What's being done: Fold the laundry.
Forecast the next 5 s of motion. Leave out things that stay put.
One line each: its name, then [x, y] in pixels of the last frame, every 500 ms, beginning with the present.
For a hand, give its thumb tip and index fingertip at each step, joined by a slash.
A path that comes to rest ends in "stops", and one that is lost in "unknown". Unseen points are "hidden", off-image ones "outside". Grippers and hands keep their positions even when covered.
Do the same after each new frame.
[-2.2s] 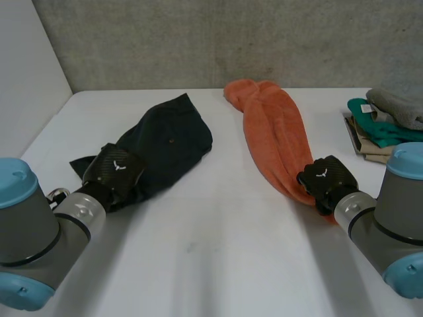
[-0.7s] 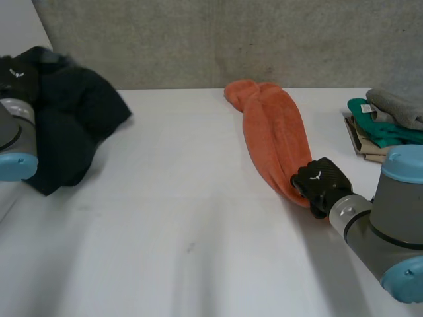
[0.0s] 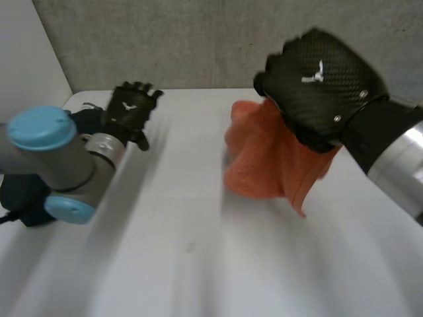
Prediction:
orange towel: [278, 149] [274, 145] [223, 180] [231, 198] [231, 198] [228, 192] [224, 185] [222, 178] [225, 171] [228, 165] [228, 175]
left robot hand: [145, 148]/[161, 92] [212, 179]/[222, 155] [155, 180]/[168, 157] [116, 183]/[136, 117] [133, 200]/[155, 157] [139, 198]/[156, 165] [145, 197]/[157, 173] [147, 192]/[154, 176] [132, 175]/[138, 159] [118, 158]/[123, 143] [112, 168]/[119, 139]
right robot hand: [294, 130]/[265, 94] [296, 77]/[291, 54] [327, 166]/[315, 149] [336, 170]/[315, 112] [321, 228]/[292, 186] [314, 210]/[291, 178] [307, 192]/[290, 170] [304, 175]/[292, 160] [316, 159]/[302, 144] [327, 142]/[313, 127] [327, 147]/[311, 119]

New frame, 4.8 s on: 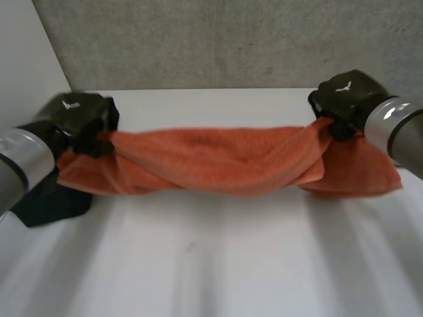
orange towel: [230, 160] [226, 196] [226, 196] [222, 136] [217, 77] [217, 59] [222, 103] [227, 148] [212, 146] [211, 134] [214, 123]
left robot hand: [110, 148]/[113, 133] [115, 198]/[128, 147] [104, 210]/[114, 182] [94, 144]/[101, 121] [85, 79]/[89, 60] [83, 56]/[86, 41] [93, 95]/[96, 82] [103, 135]/[106, 124] [90, 117]/[89, 106] [83, 113]/[83, 103] [80, 117]/[82, 107]
right robot hand: [334, 132]/[319, 118] [317, 169]/[298, 120] [321, 219]/[301, 183] [326, 149]/[311, 118] [331, 80]/[321, 53] [329, 64]/[322, 38] [316, 128]/[309, 96] [303, 193]/[296, 154] [301, 179]/[299, 157] [310, 162]/[307, 145] [322, 149]/[316, 133]

